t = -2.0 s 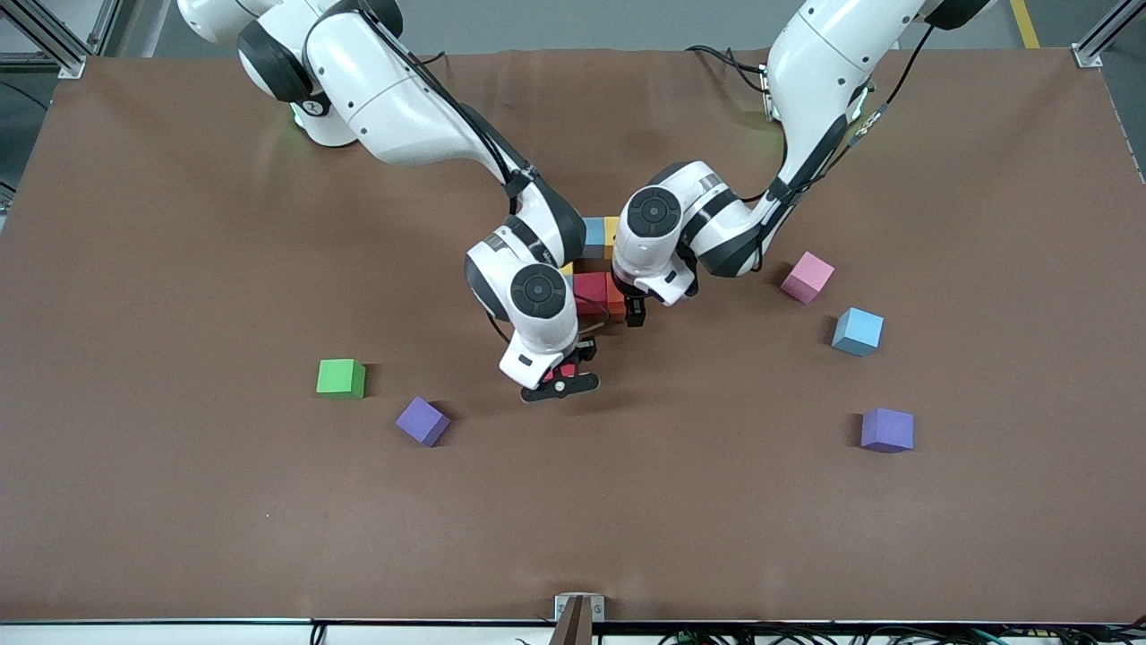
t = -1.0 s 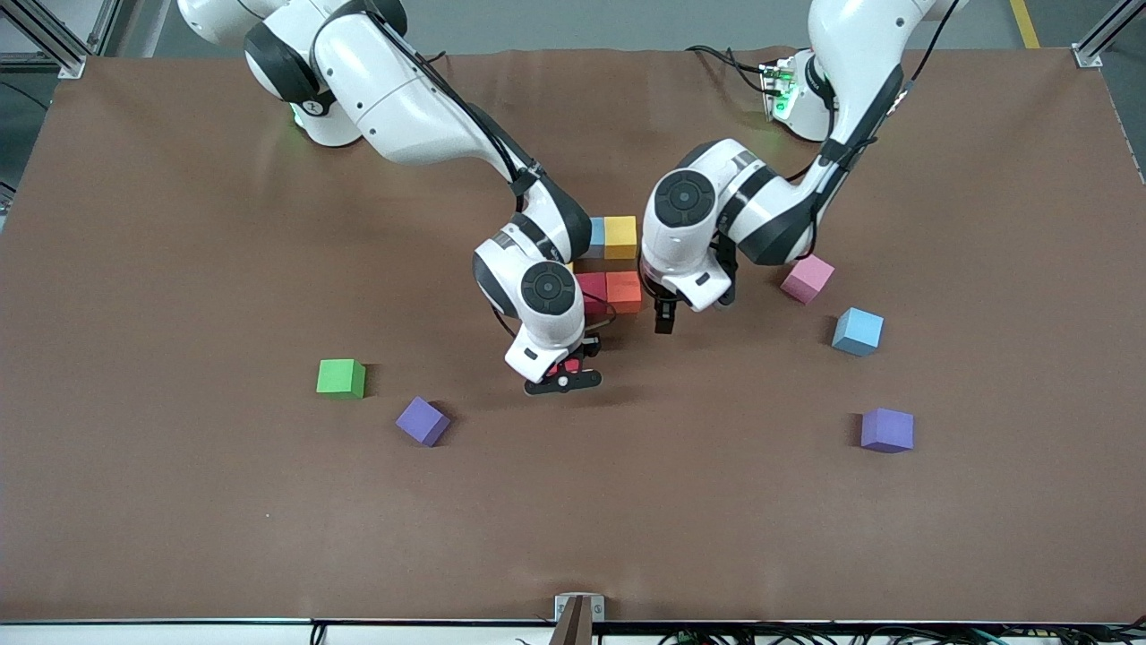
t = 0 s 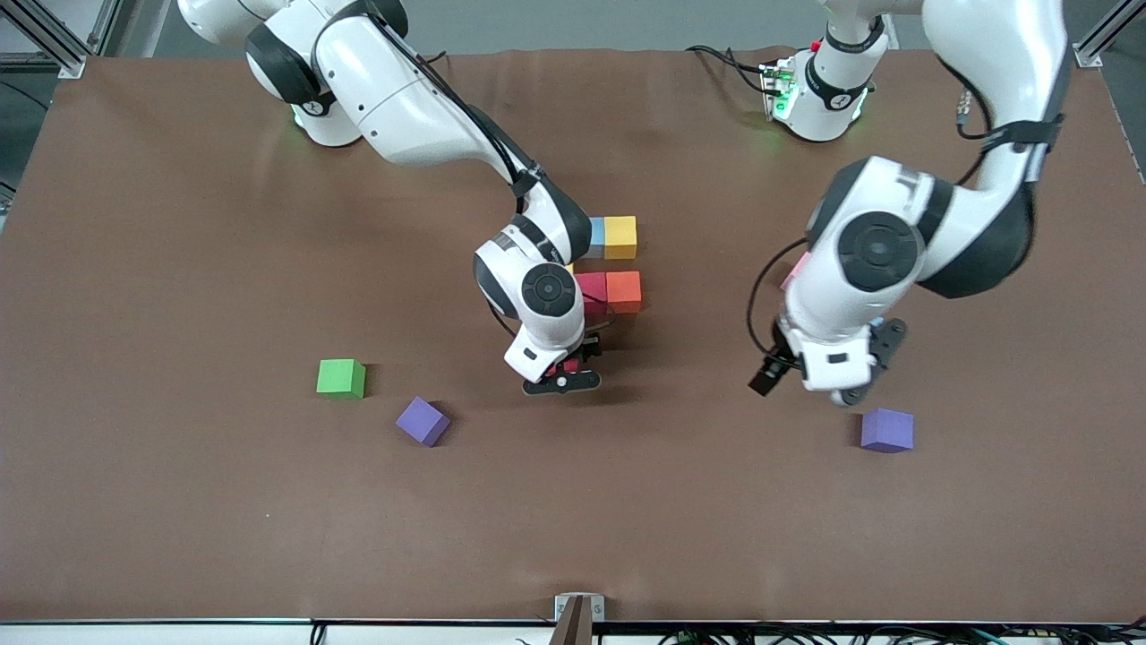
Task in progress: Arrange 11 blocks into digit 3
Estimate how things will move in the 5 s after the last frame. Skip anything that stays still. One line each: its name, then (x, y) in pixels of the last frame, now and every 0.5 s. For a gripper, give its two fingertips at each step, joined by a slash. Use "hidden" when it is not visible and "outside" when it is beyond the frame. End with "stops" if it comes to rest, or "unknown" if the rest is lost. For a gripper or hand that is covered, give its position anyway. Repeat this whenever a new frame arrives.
purple cube: (886, 430) (886, 430) (886, 430) (886, 430) (886, 430) (886, 430) (886, 430) (886, 430) (884, 430) (850, 431) (759, 417)
robot's left gripper: (760, 380)/(792, 334) (875, 390)/(924, 354) (945, 364)/(1008, 336) (973, 320)/(1044, 301) (982, 335)/(1050, 323) (932, 376)/(992, 373) (901, 415)/(956, 421) (874, 435)/(925, 441) (868, 436)/(912, 441) (842, 442)/(871, 438) (757, 433)/(780, 417)
robot's right gripper: (540, 362)/(581, 358) (540, 363)/(587, 358) (527, 368)/(577, 366) (432, 391)/(485, 400) (326, 399)/(383, 405) (261, 371)/(320, 378) (230, 334)/(289, 340) (208, 307)/(268, 314) (143, 262)/(208, 269) (125, 236)/(193, 244) (129, 236)/(196, 244)

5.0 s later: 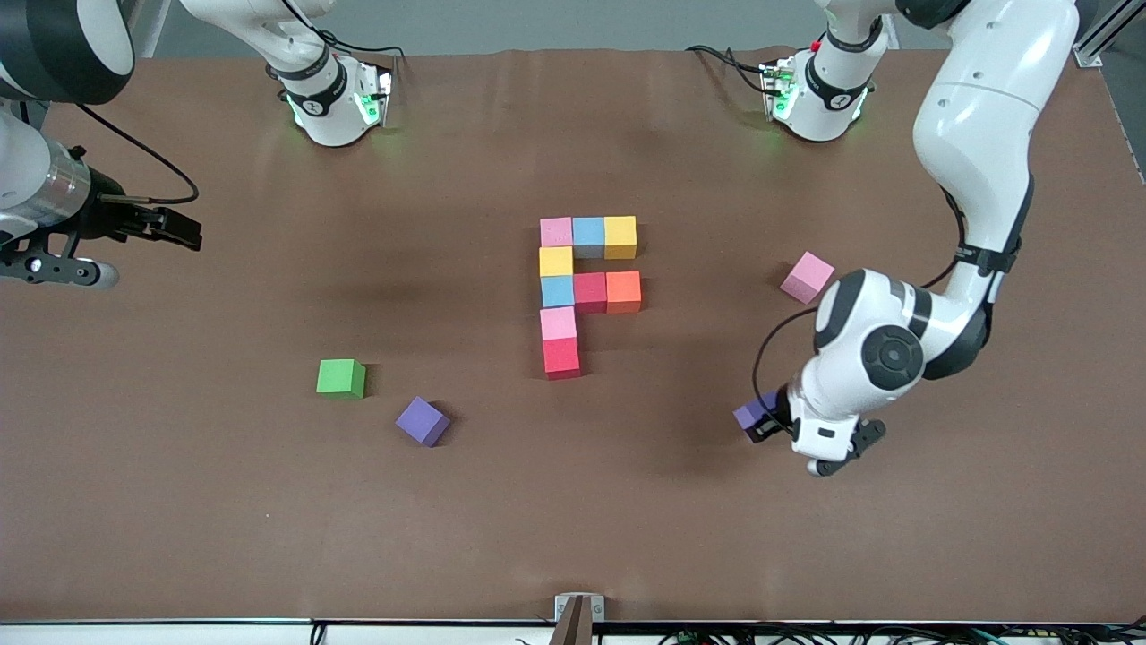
purple cube: (759, 417) (690, 384) (639, 361) (616, 356) (607, 351) (602, 355) stops
robot's left gripper: (758, 433)/(780, 417) (695, 402)/(704, 374) (648, 376)/(646, 347) (628, 371)/(621, 344) (617, 363)/(611, 337) (613, 369)/(606, 343) (605, 367)/(599, 342) (604, 368)/(598, 342) (604, 368)/(598, 342) (603, 371)/(597, 345) (605, 379)/(596, 335)

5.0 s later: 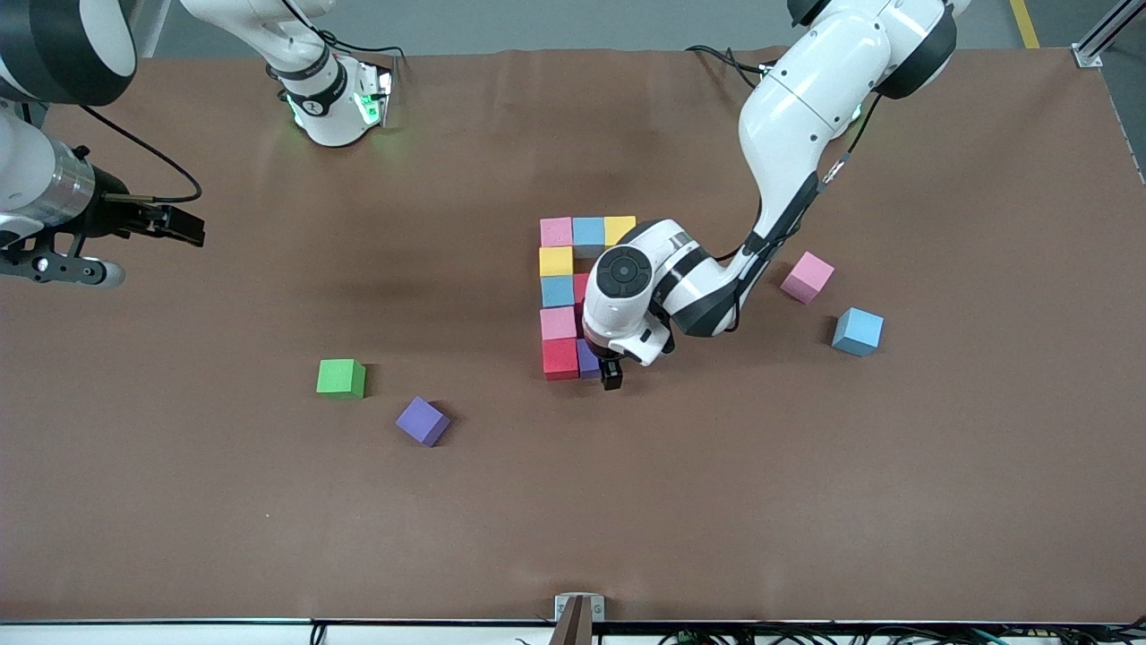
robot's left gripper: (606, 379)/(596, 335) (602, 384)/(593, 338) (631, 364)/(632, 314) (710, 367)/(721, 316) (782, 372)/(811, 329) (815, 358)/(861, 337) (832, 347)/(881, 352) (841, 329)/(889, 344) (852, 327)/(900, 344) (848, 322)/(895, 338) (840, 327)/(876, 339)

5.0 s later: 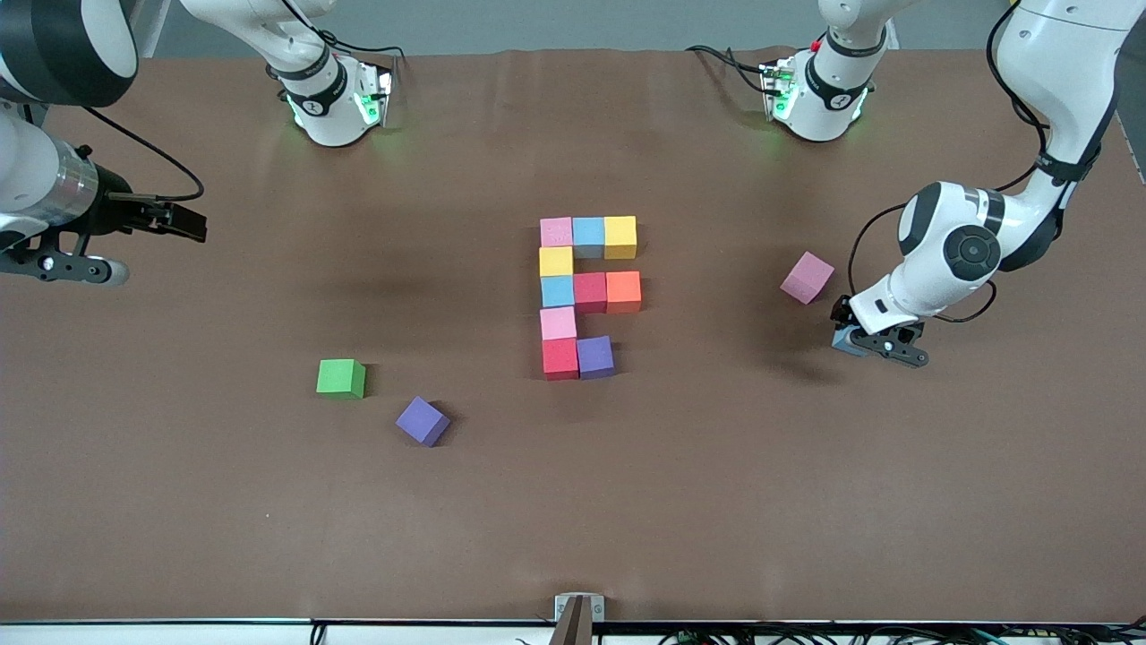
light blue cube: (854, 333) (841, 340) (800, 356) (737, 364) (711, 363) (689, 358) (665, 351) (645, 355) (639, 355) stops
robot's left gripper: (840, 327)/(877, 339) (830, 339)/(858, 343) (789, 359)/(816, 353) (732, 372)/(752, 352) (712, 381)/(718, 353) (696, 373)/(691, 345) (671, 364)/(665, 337) (648, 370)/(645, 343) (641, 371)/(639, 344) (637, 373)/(634, 346) (631, 373)/(628, 346)

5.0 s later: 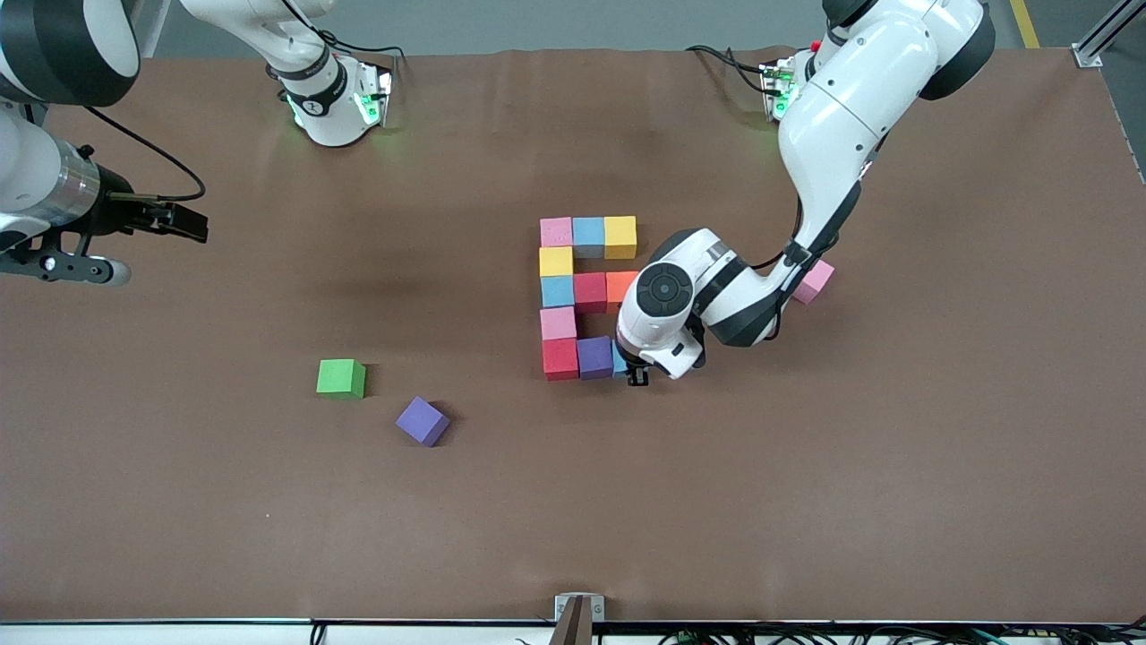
robot's left gripper: (631, 373)/(628, 346) (628, 373)/(626, 347) (627, 382)/(623, 337) (634, 390)/(632, 342) (682, 396)/(694, 345) (797, 388)/(834, 342) (926, 312)/(988, 281) (1024, 211)/(1098, 195) (1010, 198)/(1086, 187) (989, 199)/(1064, 190) (964, 201)/(1040, 195)
robot's right gripper: (135, 228)/(202, 236) (135, 228)/(202, 236) (135, 228)/(202, 236) (135, 228)/(202, 235) (135, 228)/(202, 236) (136, 228)/(202, 236) (136, 228)/(203, 236) (136, 228)/(203, 236) (133, 237)/(200, 244) (127, 256)/(195, 262) (72, 267)/(144, 266)

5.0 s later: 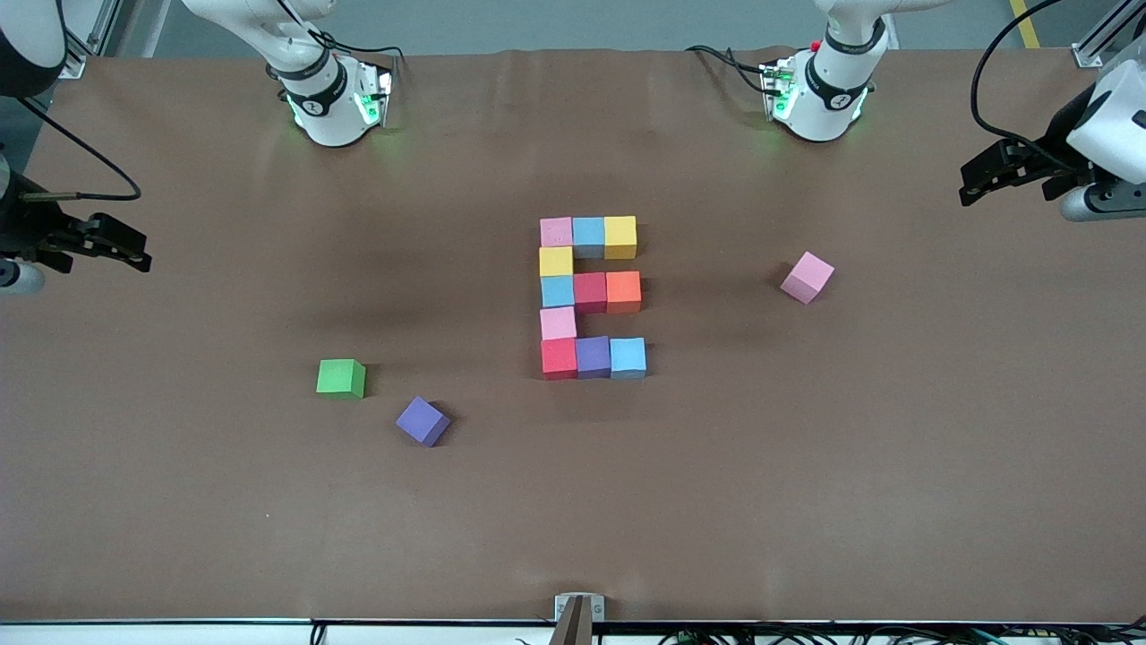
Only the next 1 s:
robot's right gripper: (72, 267)/(145, 266) (47, 258)/(124, 257) (55, 243)/(129, 243)

